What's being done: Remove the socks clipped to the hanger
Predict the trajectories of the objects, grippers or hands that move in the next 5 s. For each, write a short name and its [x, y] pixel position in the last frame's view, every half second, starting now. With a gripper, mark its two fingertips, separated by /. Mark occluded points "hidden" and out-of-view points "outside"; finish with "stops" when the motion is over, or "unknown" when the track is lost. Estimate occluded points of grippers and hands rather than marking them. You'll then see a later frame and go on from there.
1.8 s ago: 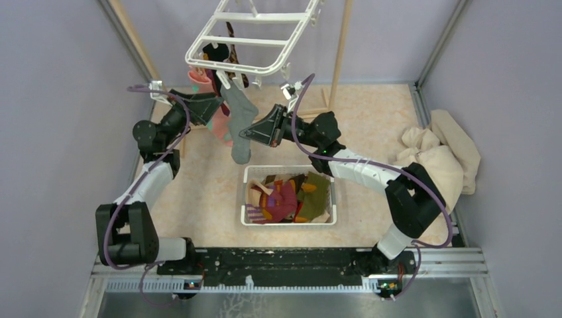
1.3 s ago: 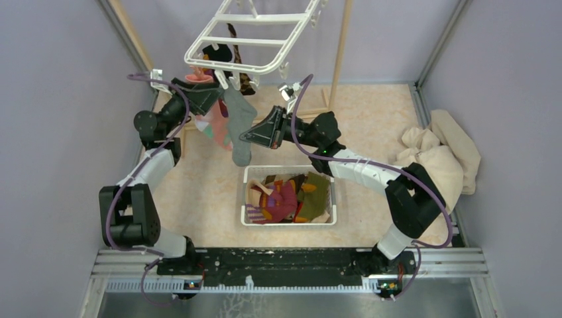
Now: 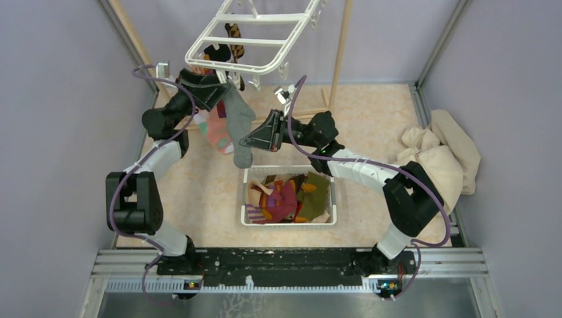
grey sock: [239, 125] [238, 124] [238, 123] [255, 117] [273, 110] [281, 106] [289, 103] stops
pink patterned sock: [213, 119] [214, 114] [215, 111] [219, 118] [223, 124] [227, 123] [231, 123] [232, 123] [236, 123] [238, 121] [239, 118]
brown argyle sock: [235, 53] [237, 53] [244, 55] [237, 52] [227, 49] [225, 54] [222, 59] [222, 60] [219, 60] stops
black sock: [217, 58] [218, 56] [220, 55] [217, 59] [214, 64] [215, 68] [216, 71] [215, 72] [214, 71] stops
robot's left gripper: [227, 75]/[230, 84] [228, 69]/[230, 76] [228, 69]/[229, 75] [224, 71]/[228, 79] [217, 76]/[223, 87] [217, 82]/[225, 92] [250, 91]/[260, 99] [246, 85]/[258, 88] [249, 81]/[259, 83] [254, 81]/[262, 83] [253, 76]/[260, 78]
robot's right gripper: [240, 140]/[240, 140] [240, 142]/[240, 141] [241, 144]/[241, 144] [252, 144]/[252, 144] [284, 119]/[284, 119] [306, 106]/[306, 106] [306, 107]/[306, 107] [306, 107]/[306, 107] [306, 108]/[306, 108] [307, 114]/[307, 114] [307, 115]/[307, 115]

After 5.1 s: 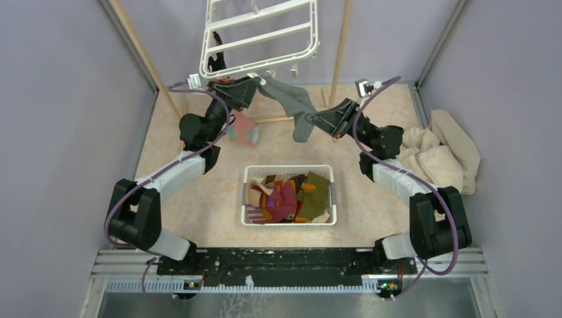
grey sock: [292, 105] [292, 105] [295, 114] [301, 129] [291, 150] [285, 177] [291, 190] [293, 194] [293, 195] stops
pink patterned sock: [240, 117] [235, 118] [236, 121] [237, 123] [237, 121] [236, 120] [229, 115] [222, 109] [219, 105] [218, 102] [217, 100]
brown argyle sock: [219, 56] [220, 56] [222, 56] [224, 54] [226, 51] [235, 53] [241, 54] [243, 51] [247, 47] [250, 46] [251, 52]
black sock: [216, 67] [215, 67] [216, 69] [217, 69] [219, 67] [222, 63] [224, 59] [226, 58] [229, 59] stops
robot's left gripper: [251, 75]/[258, 76] [248, 72]/[252, 72] [249, 70]/[251, 70] [252, 69]/[252, 69] [256, 67]/[257, 67] [248, 78]/[257, 76] [241, 83]/[254, 81] [238, 96]/[251, 94] [230, 107]/[246, 106] [224, 119]/[243, 118] [223, 130]/[243, 129]
robot's right gripper: [307, 115]/[307, 115] [307, 115]/[307, 115] [307, 115]/[306, 115] [307, 117]/[307, 116] [292, 137]/[292, 137] [281, 168]/[281, 168] [288, 189]/[290, 189] [291, 198]/[303, 192] [291, 189]/[308, 181] [289, 181]/[298, 177] [281, 205]/[290, 200]

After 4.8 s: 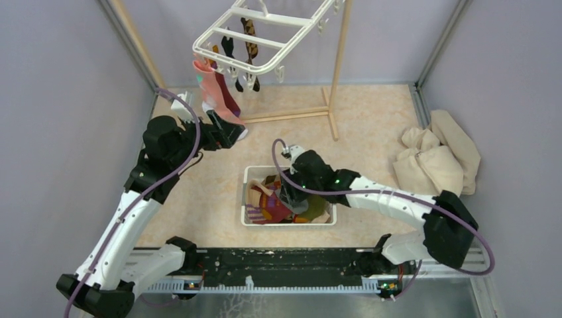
pink patterned sock: [218, 101] [216, 99] [217, 100] [218, 102] [218, 102] [213, 95] [209, 88] [211, 91] [219, 102] [246, 119] [271, 118]
purple sock: [227, 90] [227, 90] [227, 90] [227, 90] [227, 90] [220, 77] [213, 63] [212, 64] [216, 79] [228, 110] [258, 117]
brown argyle sock: [251, 52] [252, 53] [253, 54] [253, 53] [252, 54] [250, 48] [248, 43] [243, 40] [233, 40] [220, 78] [235, 75]
black sock: [232, 62] [229, 64] [231, 57] [228, 63] [231, 58] [227, 51] [223, 44] [220, 45] [218, 52] [221, 79] [236, 73]
robot's left gripper: [223, 127]/[243, 126] [220, 132]/[241, 131] [211, 131]/[233, 130] [193, 137]/[216, 130] [200, 140]/[222, 134] stops
robot's right gripper: [280, 197]/[288, 192] [274, 202]/[287, 196] [268, 178]/[288, 165] [297, 96]/[313, 97] [287, 66]/[291, 68] [277, 49]/[282, 50] [273, 49]/[280, 51] [292, 37]/[299, 40] [308, 15]/[314, 19] outside/[355, 2] [350, 52]/[360, 57]

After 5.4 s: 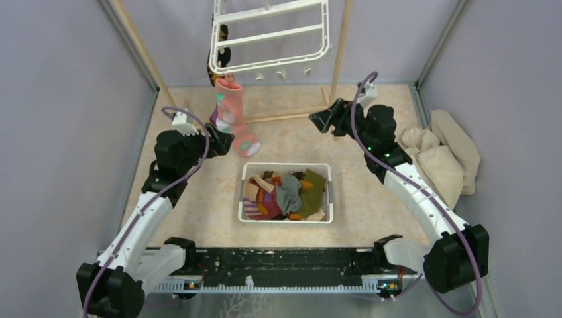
pink patterned sock: [233, 119] [227, 112] [223, 107] [225, 105] [222, 102] [229, 107] [233, 104] [247, 108] [253, 107] [259, 106] [263, 106]
purple sock: [219, 104] [232, 91] [232, 92] [226, 95] [216, 100] [218, 104] [221, 104] [220, 95] [223, 96] [226, 98] [229, 100]
brown argyle sock: [216, 56] [255, 61] [244, 57] [251, 57] [242, 57] [249, 58] [248, 55] [237, 55] [234, 56] [230, 57] [227, 58]
black sock: [223, 60] [233, 75] [229, 70] [234, 69] [226, 65] [230, 65] [225, 59] [222, 64] [222, 67] [221, 70] [223, 73]
robot's left gripper: [212, 137]/[233, 135] [206, 123]/[228, 120] [202, 126]/[223, 120] [217, 117]/[233, 115] [229, 113]/[229, 113] [247, 118]/[247, 118] [248, 122]/[248, 122] [261, 118]/[261, 118] [277, 117]/[277, 117] [284, 116]/[284, 116] [283, 123]/[284, 123]
robot's right gripper: [310, 115]/[324, 115] [307, 125]/[320, 124] [303, 131]/[315, 129] [299, 135]/[310, 134] [298, 139]/[308, 138] [290, 150]/[303, 146] [297, 149]/[310, 145] [286, 159]/[301, 152] [274, 153]/[290, 145] [269, 145]/[289, 140] [281, 132]/[281, 132]

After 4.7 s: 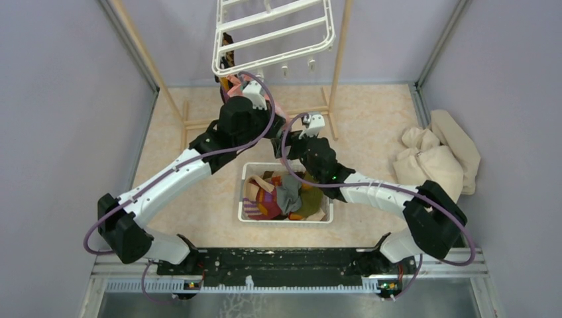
pink patterned sock: [262, 105] [264, 108] [268, 109] [275, 109] [282, 110] [287, 111] [283, 114] stops
purple sock: [227, 98] [226, 100] [225, 103] [230, 108] [237, 114] [241, 118] [237, 113] [237, 114] [239, 118] [239, 115] [236, 115]
brown argyle sock: [228, 57] [225, 58] [229, 59] [230, 61] [226, 65] stops
black sock: [221, 72] [221, 72] [225, 77] [227, 81] [225, 84] [224, 85] [231, 79] [231, 81] [224, 82] stops
robot's left gripper: [284, 120]/[284, 120] [273, 122]/[287, 124] [244, 121]/[269, 124] [211, 123]/[239, 121] [198, 117]/[223, 112] [223, 112]/[243, 111] [222, 100]/[240, 102] [225, 95]/[242, 97] [229, 90]/[244, 91] [233, 86]/[248, 91] [235, 83]/[250, 88]
robot's right gripper: [272, 137]/[292, 134] [281, 132]/[281, 132] [290, 128]/[290, 128] [303, 121]/[303, 121] [315, 116]/[315, 116] [311, 129]/[311, 129] [305, 135]/[305, 135] [305, 137]/[305, 137] [305, 139]/[305, 139] stops

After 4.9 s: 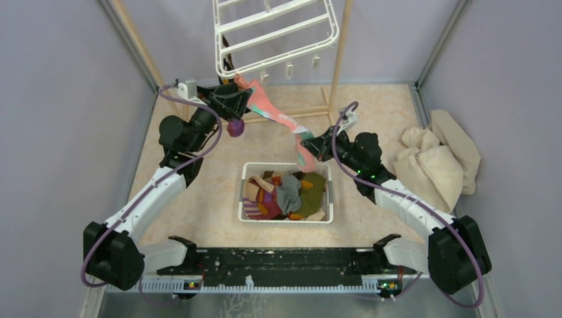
pink patterned sock: [284, 119] [283, 118] [283, 119] [283, 119] [283, 120] [282, 120] [290, 137] [303, 168] [290, 186] [285, 197] [282, 197]
white clip hanger: [271, 17] [270, 17] [272, 17] [271, 17] [271, 16] [276, 14] [282, 14] [282, 15] [278, 17] [269, 19] [258, 18]
purple sock: [234, 113] [240, 119] [236, 110] [238, 120] [240, 114] [240, 115] [243, 110] [240, 114] [232, 110] [226, 109] [220, 115]
brown argyle sock: [227, 64] [224, 68] [229, 62] [227, 66] [228, 68] [233, 66] [240, 62] [244, 68] [236, 69] [238, 72] [218, 74]
black sock: [227, 81] [222, 81] [229, 81] [227, 81] [229, 83] [232, 81] [237, 80] [240, 83] [236, 83] [229, 85] [220, 86]
robot's left gripper: [235, 83]/[250, 88] [228, 79]/[243, 83] [235, 78]/[249, 84] [238, 74]/[249, 79] [240, 73]/[248, 78] [245, 72]/[248, 74] [244, 73]/[247, 74] [237, 72]/[240, 73] [222, 71]/[224, 72] [209, 77]/[212, 78] [203, 82]/[209, 83]
robot's right gripper: [302, 141]/[302, 141] [302, 141]/[302, 141] [301, 142]/[301, 142] [301, 143]/[301, 143] [300, 144]/[300, 144] [300, 144]/[300, 144] [306, 149]/[306, 149] [298, 160]/[298, 160] [280, 179]/[280, 179] [276, 192]/[278, 190] [277, 186]/[287, 179]

